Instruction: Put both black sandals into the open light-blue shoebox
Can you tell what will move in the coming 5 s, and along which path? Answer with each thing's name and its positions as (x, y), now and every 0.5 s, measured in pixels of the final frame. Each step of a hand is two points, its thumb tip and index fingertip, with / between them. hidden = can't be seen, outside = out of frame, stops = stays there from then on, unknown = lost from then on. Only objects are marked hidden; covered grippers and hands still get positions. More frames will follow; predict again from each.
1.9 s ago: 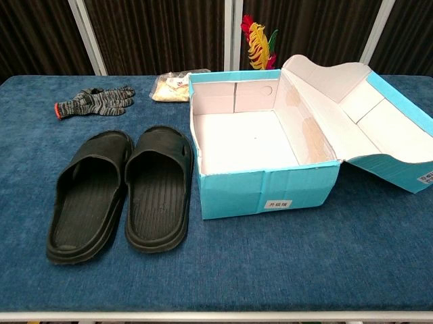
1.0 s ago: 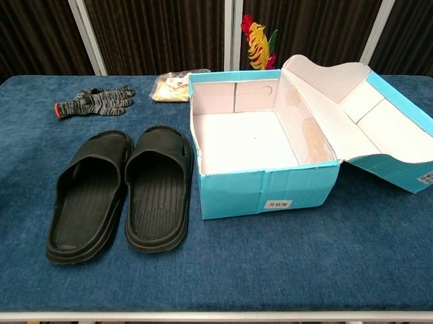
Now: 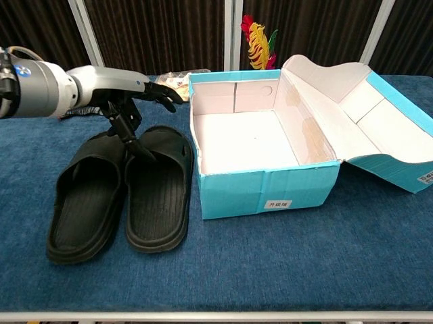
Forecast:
black sandal: (159, 188) (159, 188) (159, 188) (152, 184) (136, 122) (195, 65) (263, 62) (287, 91) (285, 109) (291, 129) (291, 138)
light-blue shoebox: (299, 138) (299, 138) (299, 138) (299, 138) (299, 138) (299, 138) (299, 138) (299, 138) (299, 136) (304, 142) (305, 144)
five-fingered robot hand: (155, 161)/(182, 102) (163, 163)/(181, 109) (164, 168)/(177, 128) (150, 146)/(163, 124) (127, 84)/(136, 60) (172, 28)/(182, 14) (238, 26)/(242, 10) (269, 57)/(265, 32) (269, 79)/(265, 55) (273, 101)/(270, 77) (274, 116)/(271, 86)

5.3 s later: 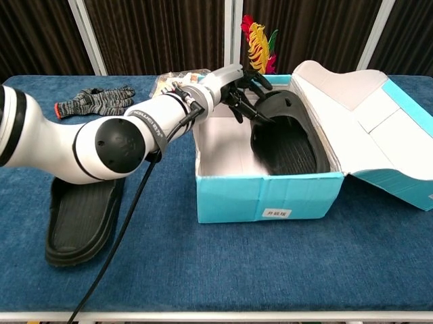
black sandal: (86, 199) (86, 199) (86, 199) (86, 199) (86, 199) (84, 196) (90, 157) (144, 61) (234, 69) (252, 97) (250, 97)
five-fingered robot hand: (274, 122)/(271, 88) (269, 108)/(265, 51) (204, 95)/(213, 30) (100, 111)/(117, 52) (94, 170)/(118, 118) (92, 164)/(106, 132) (88, 116)/(96, 97) (141, 16)/(142, 3) (233, 23)/(230, 8) (250, 55)/(244, 39) (242, 58)/(239, 41)

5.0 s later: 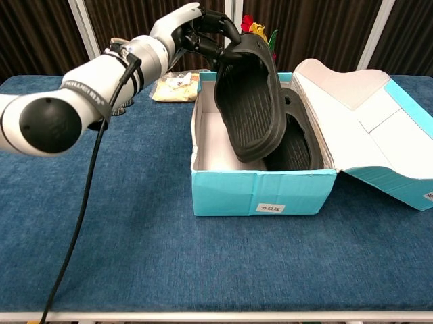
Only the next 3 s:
black sandal: (286, 136) (286, 138) (283, 135) (281, 132) (279, 131) stops
black sandal: (250, 97) (242, 117) (237, 126) (234, 130) (231, 130) (229, 130) (227, 131)
light-blue shoebox: (302, 142) (302, 142) (300, 140) (298, 138) (296, 138) stops
five-fingered robot hand: (242, 59)/(238, 41) (233, 86)/(231, 65) (225, 104)/(224, 82) (221, 118)/(223, 91) (217, 110)/(231, 64) (222, 112)/(241, 63) (223, 123)/(237, 86)

